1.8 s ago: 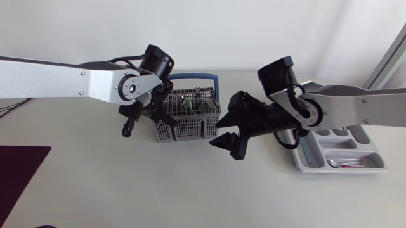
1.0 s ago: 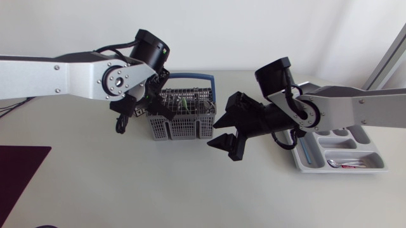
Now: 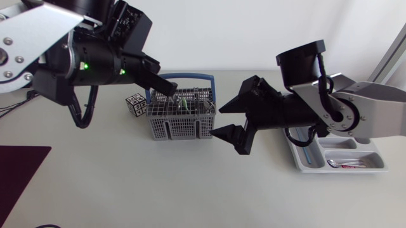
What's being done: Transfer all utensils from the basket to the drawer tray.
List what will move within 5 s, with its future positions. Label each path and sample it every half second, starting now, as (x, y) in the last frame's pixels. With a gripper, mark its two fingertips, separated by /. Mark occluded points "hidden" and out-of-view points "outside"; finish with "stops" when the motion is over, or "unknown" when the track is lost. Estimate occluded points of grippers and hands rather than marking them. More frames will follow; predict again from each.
small steel spoon: hidden (188, 117) (192, 118) (192, 118) (192, 119) (231, 135) (314, 144) (350, 157) (352, 158) (348, 165) (348, 165)
robot's left gripper: (158, 67)/(159, 67) (181, 99)/(181, 99) (187, 100)/(188, 100) (188, 99)/(188, 99) (188, 97)/(189, 97) (175, 65)/(176, 65) (168, 85)/(184, 93) (168, 98)/(183, 109) (169, 100)/(184, 111) (191, 101)/(206, 116) (205, 98)/(215, 109)
robot's right gripper: (209, 135)/(220, 112) (203, 125)/(217, 104) (188, 118)/(197, 105) (185, 115)/(187, 111) (186, 118)/(186, 118) (221, 138)/(221, 137) (301, 146)/(301, 145) (338, 161)/(337, 160) (345, 162)/(343, 156) (339, 149)/(338, 134) (306, 142)/(309, 129)

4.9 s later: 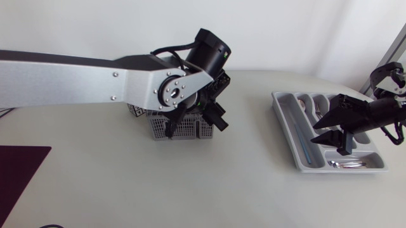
robot's left gripper: (203, 96)/(215, 109) (210, 98)/(218, 107) (209, 106)/(214, 112) (207, 110)/(209, 112) (207, 104)/(209, 107) (207, 103)/(211, 108) (206, 102)/(213, 110) (204, 105)/(209, 110) (208, 106)/(208, 106) (208, 95)/(208, 95) (212, 71)/(212, 71)
robot's right gripper: (310, 144)/(313, 130) (302, 147)/(305, 133) (299, 149)/(302, 136) (298, 152)/(301, 138) (298, 154)/(300, 140) (297, 154)/(300, 140) (296, 155)/(299, 141) (295, 156)/(298, 142) (295, 158)/(298, 144) (295, 158)/(298, 144) (289, 152)/(292, 138)

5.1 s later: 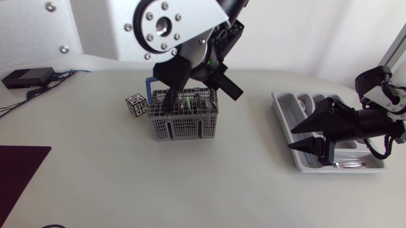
small steel spoon: hidden hidden hidden (234, 112) (259, 124) (330, 143) (345, 152) (347, 162) stops
robot's left gripper: (211, 69)/(211, 69) (221, 84)/(221, 84) (225, 93)/(226, 93) (224, 94)/(224, 94) (222, 68)/(222, 68) (200, 63)/(217, 72) (206, 72)/(220, 85) (199, 79)/(212, 92) (189, 83)/(200, 98) (194, 86)/(204, 103) (206, 93)/(208, 113)
robot's right gripper: (287, 148)/(290, 133) (245, 119)/(254, 103) (224, 114)/(232, 104) (224, 110)/(225, 109) (249, 125)/(249, 125) (318, 144)/(318, 144) (347, 156)/(347, 156) (349, 165)/(347, 156) (325, 152)/(326, 136) (274, 140)/(278, 123) (266, 147)/(270, 130)

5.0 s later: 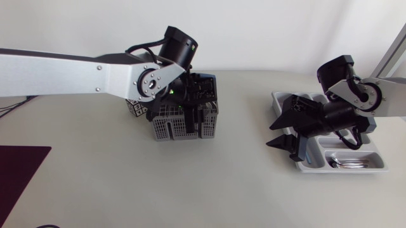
wide-handled steel spoon: (208, 111) (208, 111) (208, 111) (208, 111) (209, 110) (209, 108) (208, 103) (207, 109) (210, 107) (208, 102) (222, 104)
robot's left gripper: (206, 93)/(208, 113) (206, 88)/(205, 105) (208, 95)/(207, 105) (210, 98)/(209, 104) (211, 101)/(211, 102) (210, 97)/(210, 97) (207, 84)/(207, 84) (209, 91)/(209, 91) (214, 86)/(214, 86) (206, 78)/(206, 78) (228, 97)/(228, 97)
robot's right gripper: (266, 147)/(270, 130) (264, 151)/(268, 134) (264, 153)/(268, 137) (264, 153)/(268, 137) (264, 154)/(268, 139) (264, 157)/(268, 141) (266, 157)/(270, 140) (265, 159)/(268, 142) (265, 162)/(268, 145) (262, 159)/(266, 141) (251, 137)/(260, 120)

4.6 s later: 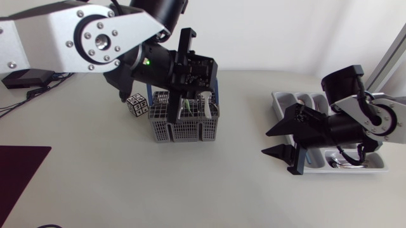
wide-handled steel spoon: (207, 101) (226, 105) (245, 109) (254, 111) (261, 116) (296, 134) (342, 148) (347, 154) (352, 160) stops
robot's left gripper: (207, 87)/(207, 87) (233, 101)/(233, 101) (240, 92)/(240, 92) (239, 96)/(240, 97) (244, 88)/(245, 89) (219, 55)/(239, 73) (219, 77)/(228, 102) (219, 93)/(219, 120) (219, 97)/(215, 117) (217, 97)/(214, 108) (216, 102)/(215, 103)
robot's right gripper: (261, 155)/(266, 137) (247, 132)/(258, 115) (239, 120)/(250, 109) (240, 114)/(243, 111) (241, 115)/(241, 115) (283, 138)/(283, 138) (338, 152)/(338, 151) (349, 164)/(349, 163) (349, 170)/(348, 151) (336, 172)/(334, 148) (334, 174)/(333, 149)

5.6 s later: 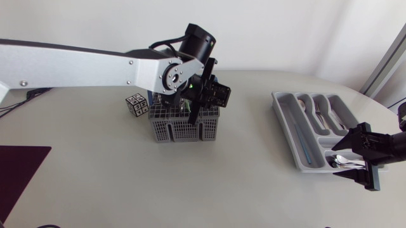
slender steel spoon: hidden (214, 97) (223, 88) (240, 97) (247, 105) (244, 104) (242, 105) (277, 124) (303, 137) (329, 150) (350, 161)
robot's left gripper: (217, 96)/(217, 97) (217, 79)/(217, 80) (217, 63)/(217, 63) (230, 76)/(230, 77) (234, 88)/(234, 88) (229, 89)/(230, 89) (232, 87)/(232, 87) (202, 34)/(202, 34) (176, 47)/(177, 47) (154, 61)/(180, 75) (158, 77)/(181, 93)
robot's right gripper: (332, 177)/(331, 151) (331, 179)/(329, 153) (310, 165)/(314, 139) (255, 136)/(269, 111) (238, 115)/(252, 100) (241, 107)/(244, 104) (239, 107)/(239, 107) (268, 125)/(268, 125) (325, 145)/(325, 145) (348, 160)/(348, 160) (352, 166)/(351, 153)

